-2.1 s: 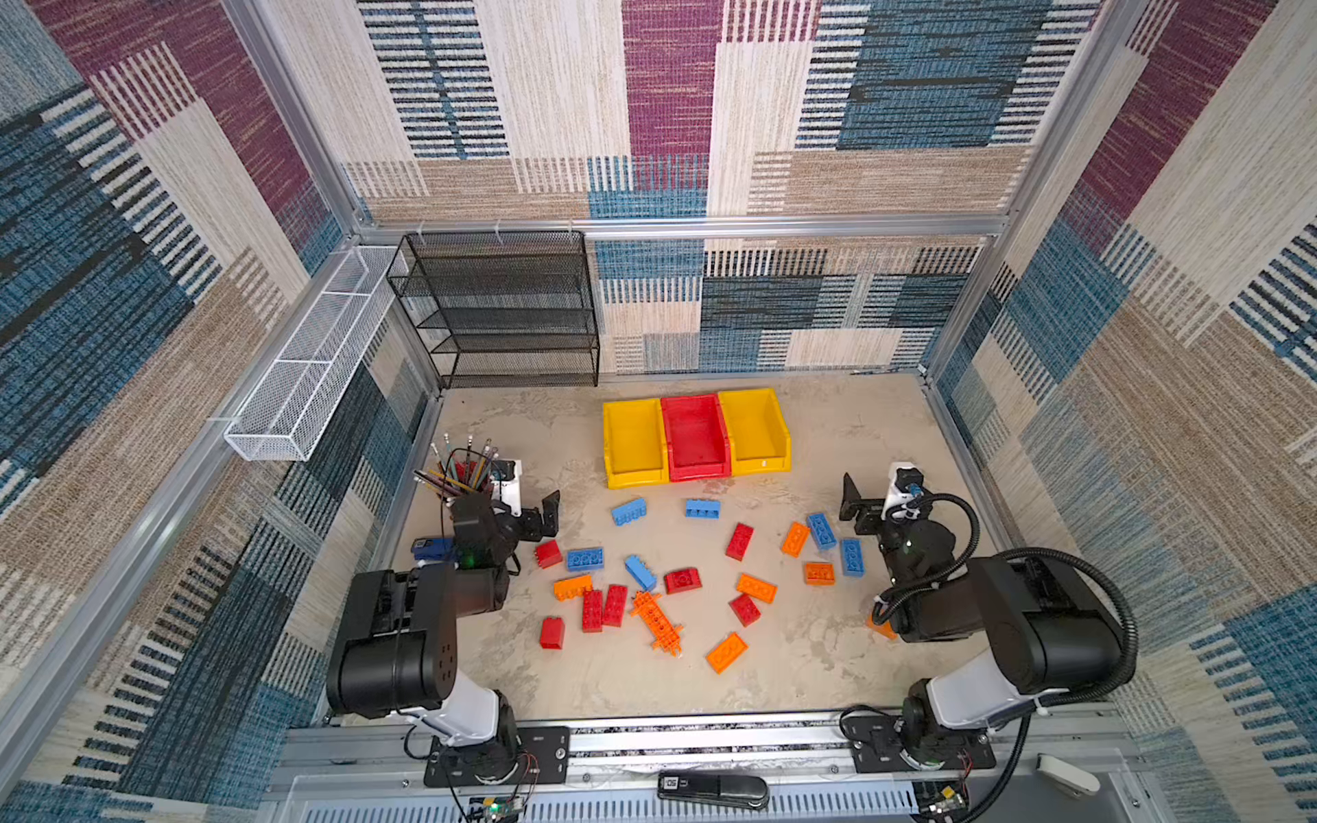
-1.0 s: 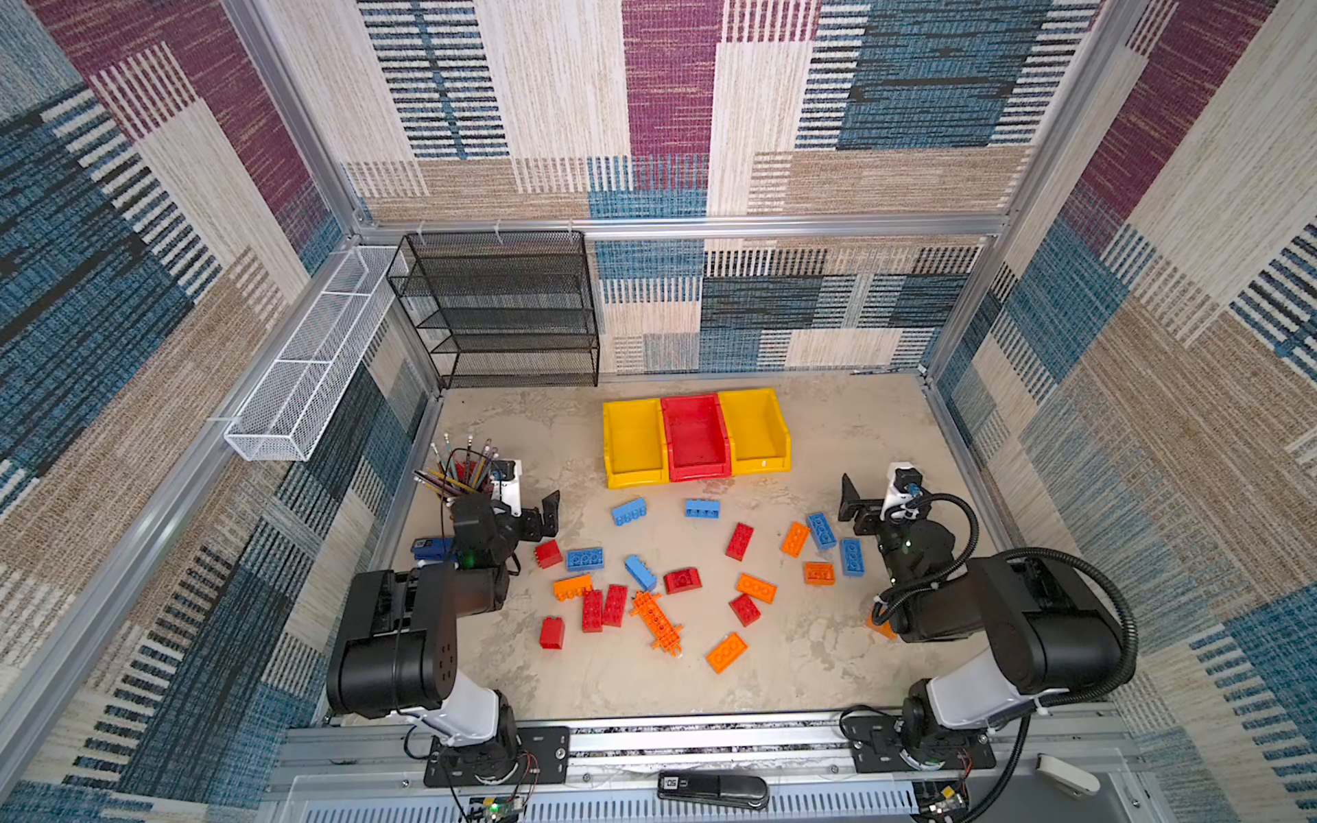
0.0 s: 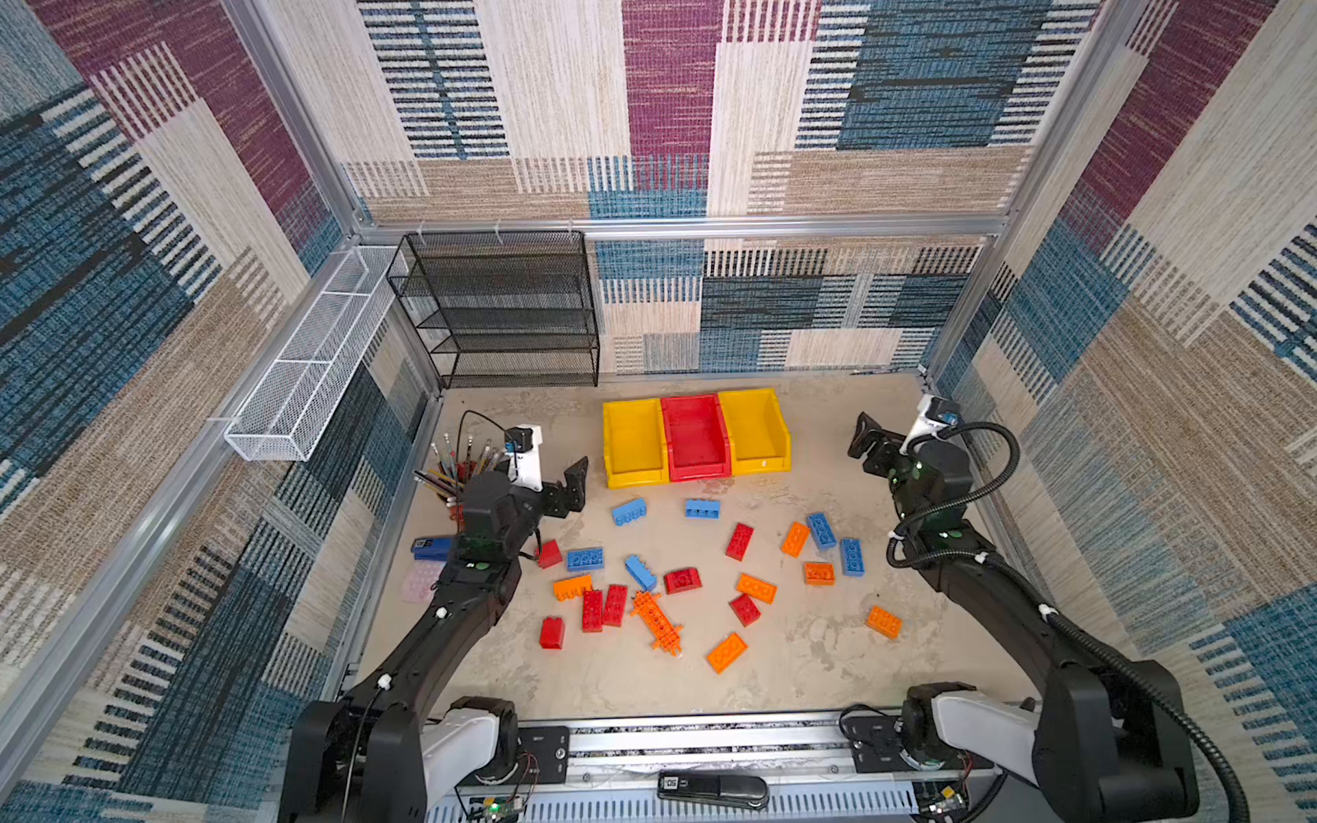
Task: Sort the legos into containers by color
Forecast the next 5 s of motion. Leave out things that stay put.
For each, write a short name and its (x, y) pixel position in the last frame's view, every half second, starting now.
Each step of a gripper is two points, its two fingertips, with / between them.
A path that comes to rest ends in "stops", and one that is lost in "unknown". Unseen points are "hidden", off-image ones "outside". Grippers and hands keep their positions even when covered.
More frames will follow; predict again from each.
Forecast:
robot's left gripper: (537, 454)/(585, 460) (629, 475)/(677, 497) (640, 460)/(695, 485) (648, 467)/(698, 492) (633, 492)/(684, 511) (643, 509)/(694, 525) (655, 510)/(707, 528) (673, 519)/(724, 538) (674, 516)/(725, 536) (676, 513)/(727, 535) (688, 507)/(738, 529)
robot's right gripper: (862, 415)/(915, 431) (789, 451)/(841, 452) (788, 475)/(840, 476) (786, 490)/(833, 490) (784, 500)/(825, 501) (793, 513)/(833, 516) (807, 520)/(841, 525) (810, 521)/(836, 524) (814, 521)/(830, 523) (812, 458)/(829, 461) (766, 400)/(781, 401)

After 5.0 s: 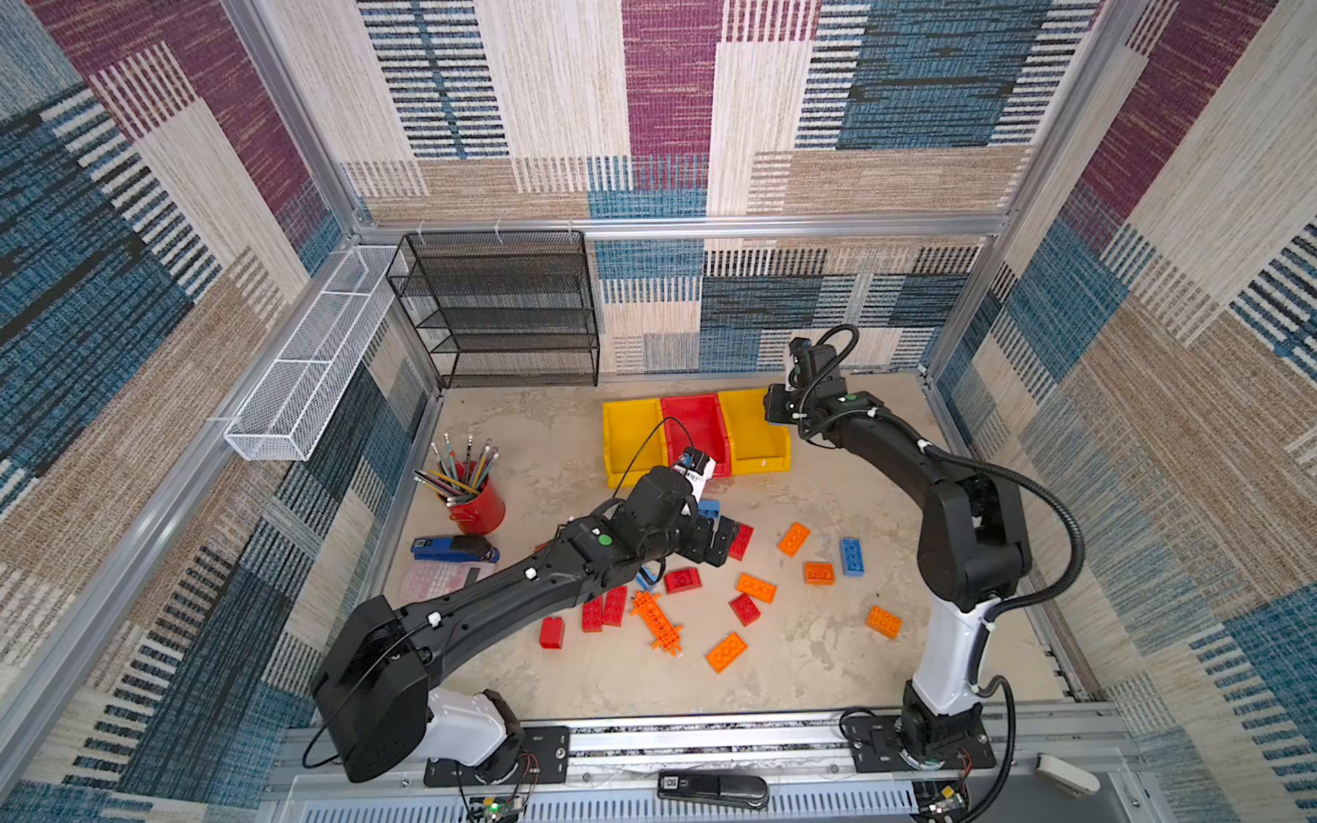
blue lego brick: (852, 556) (852, 556) (852, 556) (852, 556) (852, 556) (849, 551) (844, 545) hidden hidden (740, 426) (737, 426)
robot's left gripper: (688, 507)/(738, 529) (687, 506)/(737, 529) (688, 511)/(737, 535) (719, 541)/(765, 575) (713, 546)/(758, 582) (709, 544)/(755, 580) (702, 541)/(749, 575) (689, 532)/(739, 564) (670, 523)/(723, 552) (654, 530)/(708, 556) (625, 568)/(678, 587)
robot's right gripper: (766, 400)/(781, 401) (741, 411)/(767, 412) (768, 438)/(797, 440) (817, 513)/(853, 523) (838, 538)/(874, 553) (841, 548)/(860, 556) (828, 500)/(844, 506) (773, 411)/(788, 413) (743, 405)/(770, 408) (747, 443)/(775, 444) (742, 495)/(771, 492)

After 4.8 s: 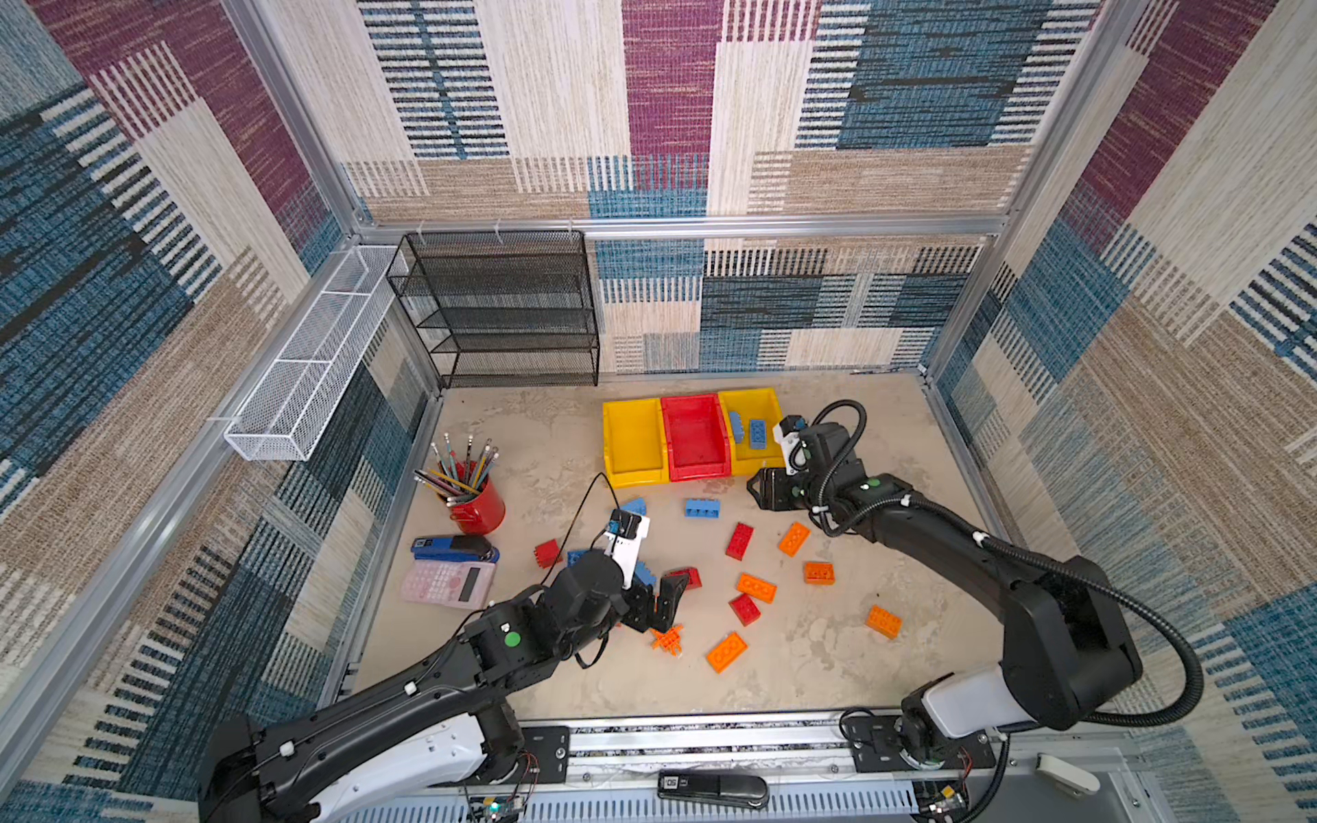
blue lego brick: (702, 508) (702, 508) (702, 508) (702, 508) (698, 510) (709, 504) (727, 448) (749, 423) stops
robot's left gripper: (634, 557)/(687, 579) (623, 577)/(674, 595) (619, 581)/(670, 595) (617, 579)/(669, 593) (613, 579)/(664, 592) (608, 577)/(659, 590) (632, 544)/(684, 556) (627, 522)/(677, 527) (619, 518)/(667, 520) (592, 546)/(642, 545) (570, 586)/(617, 577)
robot's right gripper: (747, 486)/(775, 484) (725, 491)/(753, 487) (696, 495)/(720, 488) (691, 503)/(714, 495) (689, 518)/(709, 509) (703, 514)/(713, 510) (720, 451)/(732, 448) (743, 416)/(754, 415) (740, 421)/(764, 418) (702, 447)/(733, 439) (649, 497)/(683, 483)

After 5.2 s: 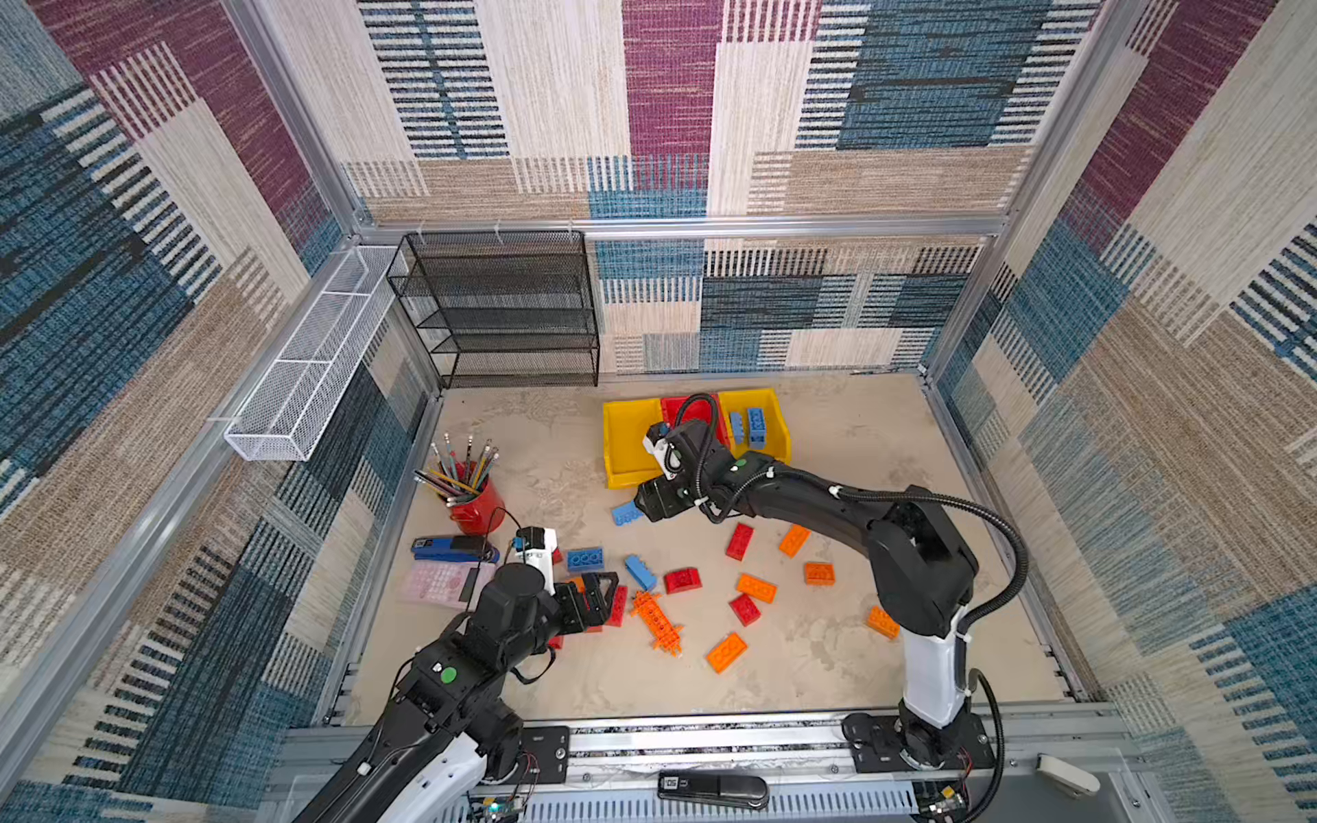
blue lego brick: (628, 510) (628, 510) (628, 510) (628, 510) (627, 511) (625, 514) (623, 516) hidden (626, 510) (698, 459) (733, 444)
robot's left gripper: (569, 587)/(616, 577) (568, 589)/(615, 579) (563, 589)/(612, 579) (561, 590)/(610, 579) (560, 589)/(609, 579) (560, 590)/(609, 581) (559, 591)/(608, 582) (558, 592)/(608, 582) (559, 591)/(608, 582) (583, 562)/(632, 554) (616, 519)/(666, 515)
robot's right gripper: (637, 501)/(670, 486) (620, 501)/(651, 487) (616, 514)/(645, 500) (623, 527)/(650, 511) (605, 500)/(634, 483) (616, 526)/(643, 510) (610, 516)/(637, 496) (609, 531)/(629, 513) (622, 523)/(629, 517) (689, 467)/(700, 462) (745, 418)/(756, 416)

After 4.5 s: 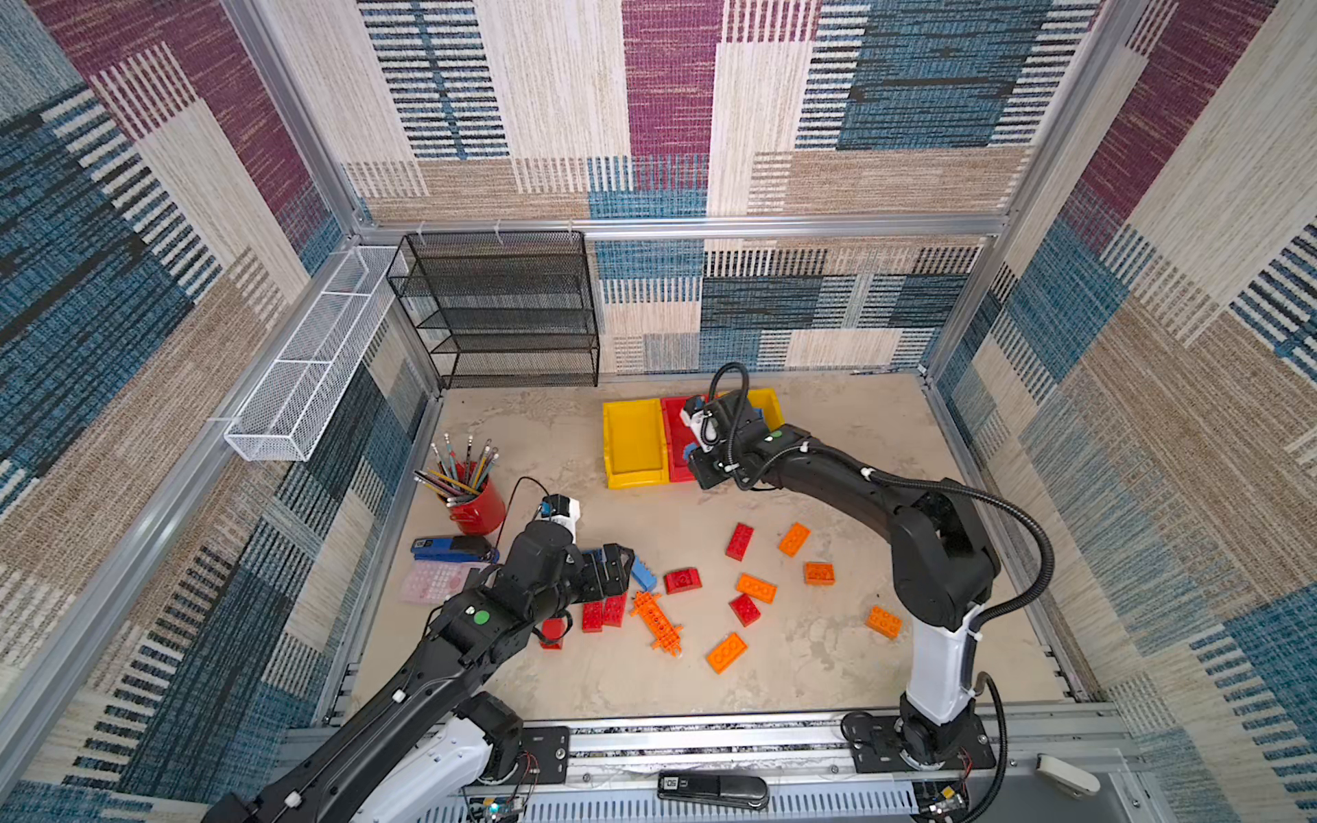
blue lego brick: (698, 459) (733, 444) (759, 442) (760, 447) (761, 448) (761, 449) (761, 449) hidden hidden (761, 449) hidden
blue lego brick: (640, 572) (640, 572) (640, 572) (640, 572) (640, 572) (640, 572) hidden hidden hidden (749, 422) hidden
robot's left gripper: (583, 562)/(632, 554) (616, 519)/(666, 515) (614, 520)/(664, 517) (586, 554)/(635, 548) (571, 585)/(617, 573) (567, 592)/(613, 579) (565, 592)/(611, 578) (566, 588)/(614, 575) (592, 537)/(643, 528) (619, 502)/(670, 497) (612, 500)/(663, 495)
robot's right gripper: (689, 467)/(700, 462) (745, 418)/(756, 416) (739, 415)/(763, 411) (693, 477)/(716, 468) (645, 547)/(666, 534) (629, 568)/(650, 554) (629, 572)/(648, 559) (641, 555)/(652, 548) (687, 472)/(698, 468) (731, 417)/(741, 414) (735, 401)/(745, 400)

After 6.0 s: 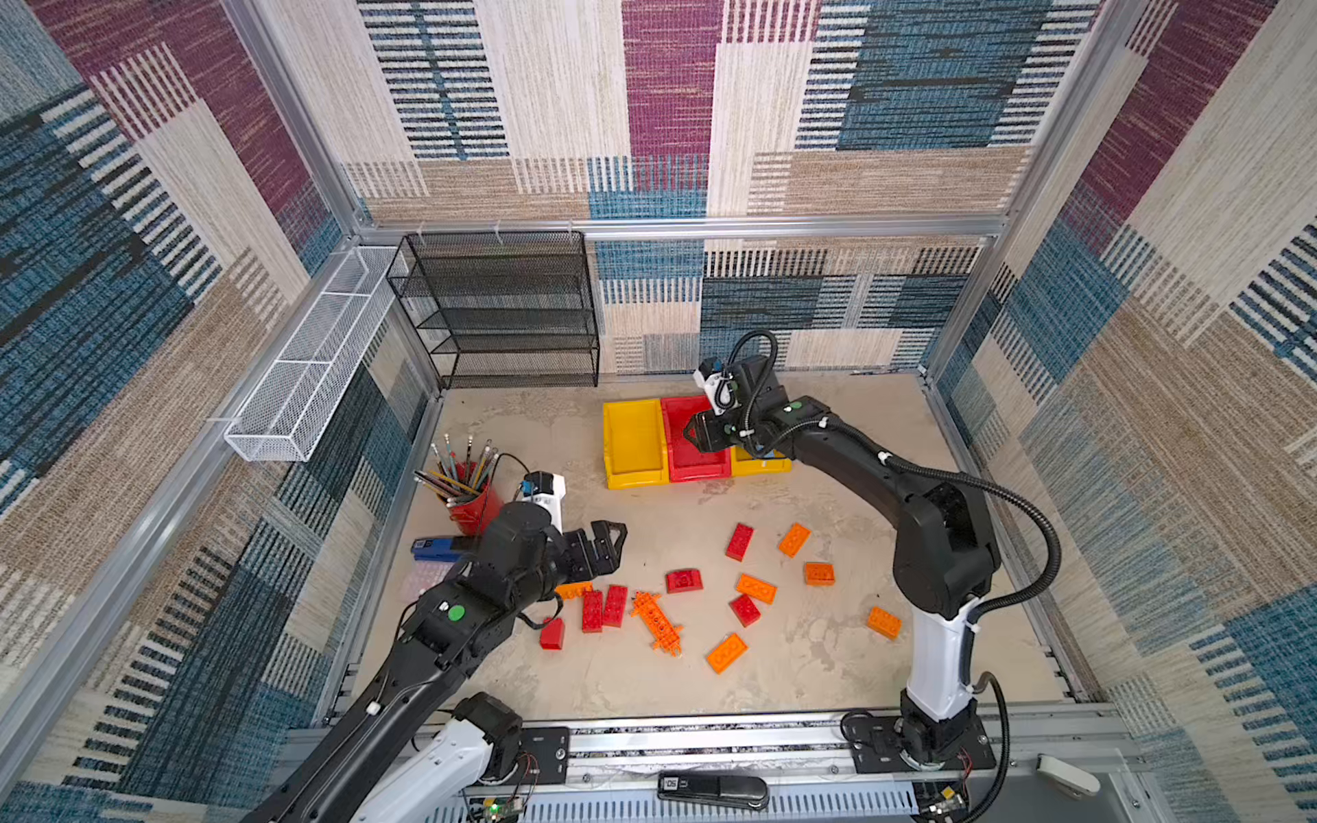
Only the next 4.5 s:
blue lego brick: hidden (584, 558) (584, 558) (584, 558) (584, 558) (582, 553) (613, 531) stops
robot's left gripper: (575, 539)/(625, 529) (557, 578)/(604, 559) (553, 593)/(599, 569) (553, 597)/(598, 574) (550, 597)/(595, 574) (549, 596)/(594, 573) (548, 596)/(593, 573) (547, 594)/(592, 571) stops
robot's right gripper: (685, 431)/(709, 424) (629, 487)/(649, 474) (595, 544)/(613, 526) (590, 555)/(609, 536) (588, 558)/(606, 539) (589, 552)/(604, 537) (615, 530)/(632, 515) (603, 532)/(623, 513) (602, 540)/(622, 521) (617, 533)/(628, 522)

